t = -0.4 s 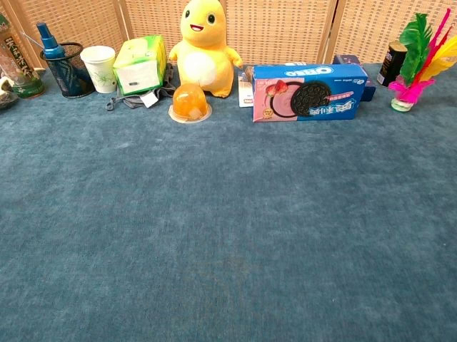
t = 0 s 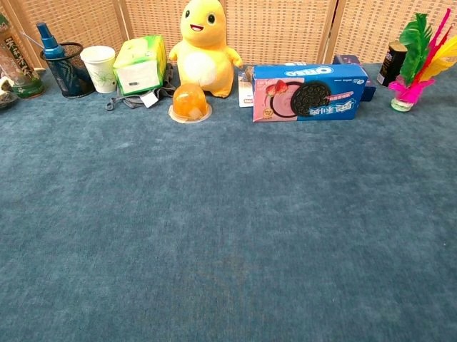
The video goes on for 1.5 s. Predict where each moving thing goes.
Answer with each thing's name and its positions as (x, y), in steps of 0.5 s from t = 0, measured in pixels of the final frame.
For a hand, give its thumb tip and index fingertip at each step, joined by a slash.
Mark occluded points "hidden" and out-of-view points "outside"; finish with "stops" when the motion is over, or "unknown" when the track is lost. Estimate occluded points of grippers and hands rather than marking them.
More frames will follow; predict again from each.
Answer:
left robot hand: outside outside (116, 150)/(194, 116) (139, 188)/(231, 159)

